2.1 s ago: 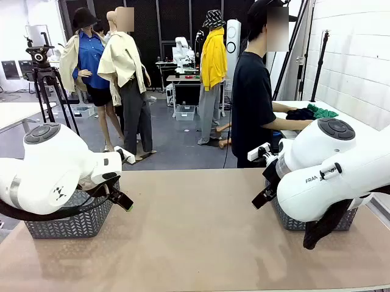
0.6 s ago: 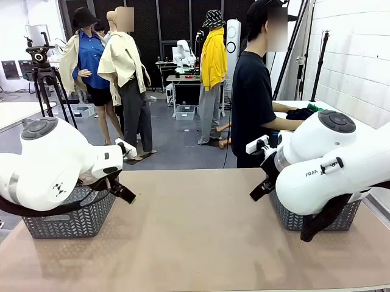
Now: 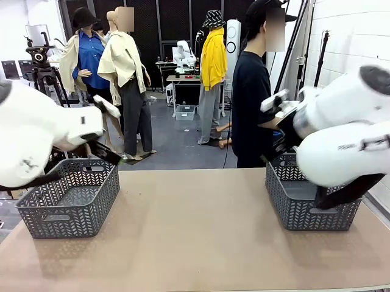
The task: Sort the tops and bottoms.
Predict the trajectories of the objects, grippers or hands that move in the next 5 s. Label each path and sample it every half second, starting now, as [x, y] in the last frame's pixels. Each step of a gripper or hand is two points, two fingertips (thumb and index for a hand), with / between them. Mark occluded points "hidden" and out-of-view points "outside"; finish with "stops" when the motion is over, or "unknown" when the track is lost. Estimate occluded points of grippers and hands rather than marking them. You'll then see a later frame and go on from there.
white plastic basket: [300, 120] [296, 118] [290, 119] [285, 119] [268, 121] [243, 125] [216, 132] [207, 141] [200, 153] [192, 161] [191, 161]
black garment: [296, 113] [291, 112] [286, 111] [282, 112] [269, 115] [245, 118] [219, 124] [210, 132] [202, 143] [194, 153] [193, 157]
navy blue garment: [289, 110] [284, 108] [281, 107] [276, 109] [261, 110] [238, 113] [216, 118] [209, 126] [201, 135] [192, 143] [192, 144]
green garment: [309, 110] [305, 109] [300, 108] [294, 111] [273, 113] [243, 116] [213, 122] [204, 130] [197, 141] [189, 153] [187, 160]
hand on the left: [303, 117]/[305, 122] [301, 115]/[303, 121] [293, 113]/[294, 120] [281, 113]/[280, 120] [253, 115]/[253, 122] [218, 117]/[218, 124] [188, 121]/[187, 128] [178, 127]/[176, 133] [167, 139]/[166, 145] [155, 151]/[156, 157] [153, 154]/[156, 159]
hand on the right: [289, 103]/[292, 108] [285, 101]/[288, 105] [283, 99]/[286, 103] [287, 100]/[289, 105] [274, 101]/[277, 107] [257, 108]/[260, 114] [243, 120]/[244, 127] [238, 130]/[235, 136] [234, 138]/[232, 145] [227, 145]/[227, 153] [227, 149]/[226, 156]
robot's left gripper: [120, 162]/[99, 148] [36, 145]/[8, 138] outside outside stops
robot's right gripper: [287, 143]/[265, 157] [388, 117]/[357, 125] outside stops

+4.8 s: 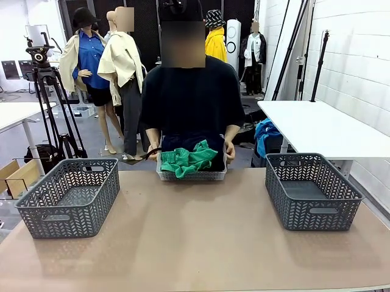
white plastic basket: [192, 161] [190, 162] [189, 164] [187, 180] [186, 188] [184, 153] [191, 120] [193, 115] [192, 127] [191, 131] [187, 134]
black garment: [194, 156] [192, 157] [188, 169] [182, 188] [180, 196] [171, 190] stops
navy blue garment: [192, 144] [191, 144] [193, 174] [193, 202] [192, 212] [195, 206] stops
green garment: [188, 160] [186, 161] hidden hidden hidden [169, 186] stops
hand on the left: [154, 153]/[156, 159] [152, 154]/[155, 159] [148, 164]/[148, 170] [143, 182]/[143, 189] [141, 189]/[141, 196] [139, 151]/[138, 160] [150, 122]/[156, 131] [157, 96]/[159, 108] [158, 112]/[154, 120] [159, 116]/[153, 123] [155, 118]/[150, 125]
hand on the right: [228, 149]/[227, 156] [225, 149]/[225, 155] [232, 162]/[232, 170] [231, 183]/[233, 189] [229, 190]/[231, 195] [229, 158]/[232, 162] [236, 125]/[232, 137] [235, 92]/[232, 108] [223, 112]/[229, 119] [222, 118]/[230, 124] [218, 120]/[224, 127]

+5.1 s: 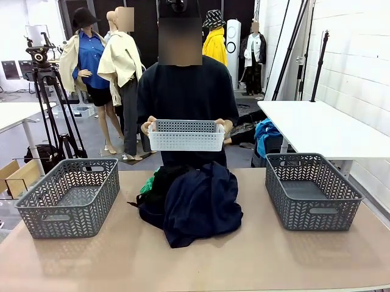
white plastic basket: [186, 135] [219, 129] [250, 119] [270, 116] [291, 117] [304, 120] [309, 125] stops
hand on the left: [154, 119]/[149, 126] [186, 118]/[191, 126] [228, 112]/[239, 119] [257, 108]/[270, 116] [297, 112]/[308, 116] [314, 118]/[326, 122] [320, 124]/[331, 128] [309, 128]/[314, 133] [278, 135]/[279, 140] [237, 145]/[234, 149] [194, 156]/[191, 161]
hand on the right: [216, 121]/[223, 127] [240, 114]/[247, 122] [258, 105]/[271, 111] [263, 102]/[279, 106] [282, 102]/[297, 105] [295, 105]/[307, 108] [300, 111]/[311, 114] [304, 109]/[311, 107] [293, 123]/[297, 121] [270, 148]/[274, 151] [247, 159]/[250, 164]

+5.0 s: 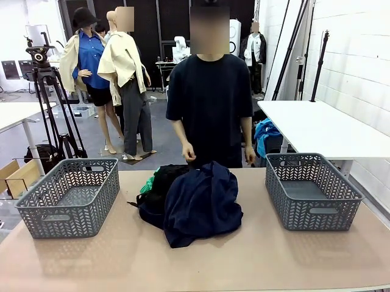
hand on the left: [194, 156]/[191, 161] [174, 169]/[171, 174] [167, 170]/[165, 176] [162, 170]/[160, 176] [162, 170]/[160, 176] [163, 170]/[161, 176] [165, 170]/[162, 176] [167, 170]/[165, 176] stops
hand on the right: [247, 159]/[250, 164] [238, 170]/[241, 176] [237, 171]/[239, 177] [232, 171]/[235, 177] [232, 171]/[235, 177] [233, 171]/[235, 177] [234, 171]/[237, 177] [235, 170]/[238, 176] stops
robot's left gripper: outside outside outside [16, 109]/outside [94, 125]/[75, 114] [138, 155]/[123, 140] [135, 150]/[120, 135] [164, 159]/[149, 148] [169, 171]/[155, 162] [168, 178]/[154, 171] [169, 183]/[156, 177]

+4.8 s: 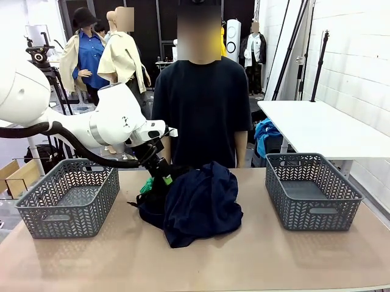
black garment: [171, 189] [171, 189] [171, 188] [167, 173] [163, 157] [160, 134] [159, 106] [162, 98] [161, 98] [161, 97] [166, 96]
navy blue garment: [195, 204] [195, 204] [195, 204] [198, 206] [200, 208] stops
hand on the right: [238, 171]/[240, 177] [238, 171]/[240, 177] [236, 171]/[239, 177] [236, 171]/[238, 177] [235, 170]/[238, 177] [234, 170]/[236, 176] [232, 169]/[234, 175] [232, 136]/[233, 143] [279, 131]/[290, 142] [287, 130]/[301, 143] [283, 129]/[298, 142]
robot's left gripper: [169, 182]/[155, 175] [168, 184]/[159, 179] [165, 182]/[162, 181] [164, 175]/[164, 175] [149, 130]/[148, 130] [138, 70]/[137, 69] [143, 15]/[142, 14] outside stops

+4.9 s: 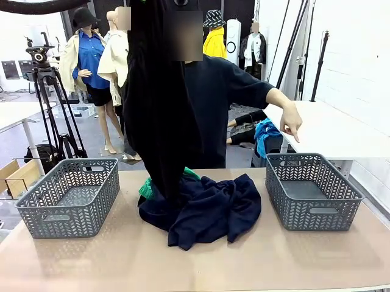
black garment: [162, 97] [180, 93] [199, 89] [223, 87] [270, 97] [318, 106] [316, 116] [314, 126] [313, 153] [313, 169] [313, 175]
robot's left gripper: outside outside outside outside outside [323, 1]/[322, 0] [325, 13]/[323, 12] [323, 36]/[322, 35] [319, 95]/[318, 94] [319, 128]/[318, 127] [313, 142]/[312, 141]

